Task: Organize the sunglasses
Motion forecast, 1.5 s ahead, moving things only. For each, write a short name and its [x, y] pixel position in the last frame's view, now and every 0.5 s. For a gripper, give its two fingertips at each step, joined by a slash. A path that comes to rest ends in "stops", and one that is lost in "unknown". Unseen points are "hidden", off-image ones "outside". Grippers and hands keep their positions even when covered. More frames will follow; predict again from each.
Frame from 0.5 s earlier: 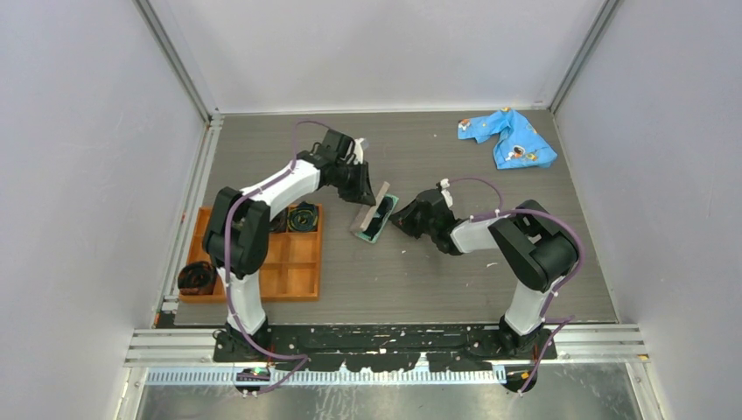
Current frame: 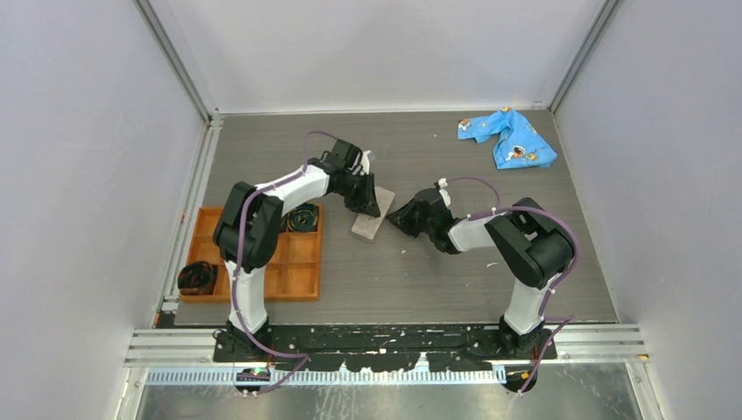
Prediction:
robot's left gripper: [377, 215]/[380, 215] [373, 211]/[377, 211] [336, 169]/[345, 170] [291, 218]/[300, 218]
robot's right gripper: [388, 217]/[390, 220] [398, 206]/[407, 214] [479, 168]/[510, 188] [514, 201]/[548, 223]

